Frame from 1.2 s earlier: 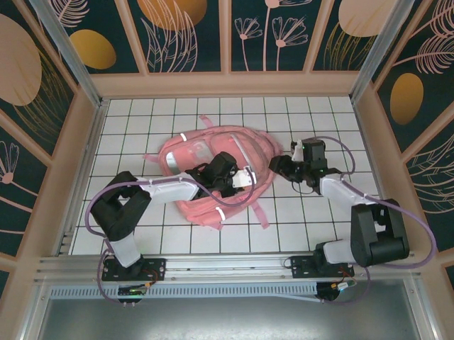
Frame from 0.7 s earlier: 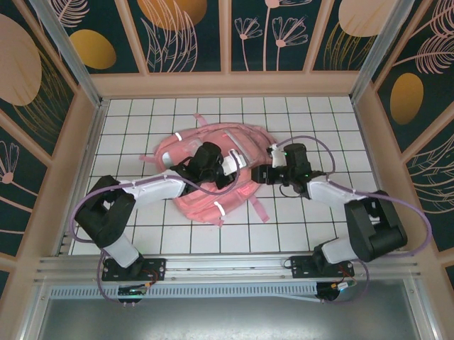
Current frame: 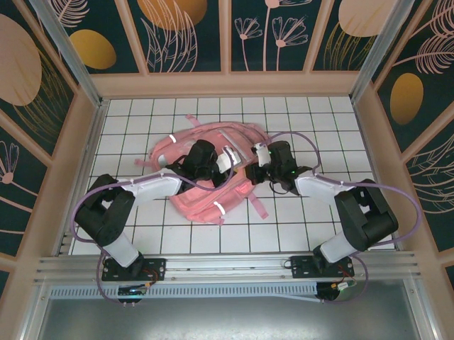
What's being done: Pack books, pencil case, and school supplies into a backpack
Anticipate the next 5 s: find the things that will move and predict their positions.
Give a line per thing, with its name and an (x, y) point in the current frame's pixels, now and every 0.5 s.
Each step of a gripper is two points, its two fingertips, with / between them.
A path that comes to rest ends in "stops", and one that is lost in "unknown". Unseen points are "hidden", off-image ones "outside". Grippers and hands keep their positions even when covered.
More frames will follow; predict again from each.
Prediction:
pink backpack: (210, 169) (211, 165) (216, 145) stops
left gripper: (232, 173)/(229, 176) (221, 173)/(219, 177) (205, 153)/(203, 157) (202, 151)/(201, 154) (200, 150)/(199, 154) (197, 150)/(198, 153) (194, 150)/(195, 154) (191, 150)/(192, 154) (201, 152)/(192, 168) (205, 159)/(192, 178) (198, 161)/(189, 176)
right gripper: (246, 173)/(247, 166) (253, 168)/(256, 159) (233, 166)/(240, 160) (233, 166)/(240, 160) (235, 167)/(242, 159) (237, 167)/(244, 159) (228, 170)/(236, 161) (217, 174)/(227, 163) (216, 175)/(226, 163) (216, 175)/(226, 164) (229, 170)/(235, 160)

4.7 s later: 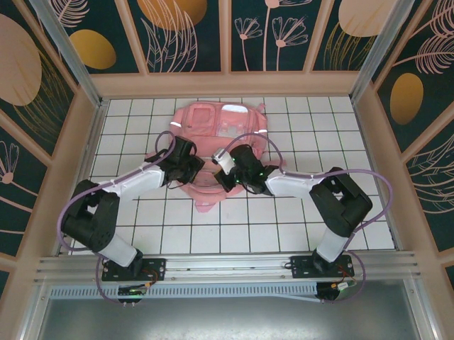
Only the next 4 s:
left gripper: (204, 164)/(192, 182) (194, 158)/(186, 171) (195, 151)/(189, 162) (196, 144)/(193, 154) (183, 144)/(188, 150) (148, 153)/(169, 152) (113, 162)/(150, 155) stops
right gripper: (216, 175)/(226, 164) (240, 165)/(244, 157) (256, 155)/(259, 147) (271, 145)/(274, 137) (284, 142)/(292, 136) (295, 149)/(314, 147) (305, 157)/(336, 159) (303, 154)/(334, 155) (303, 154)/(334, 155)

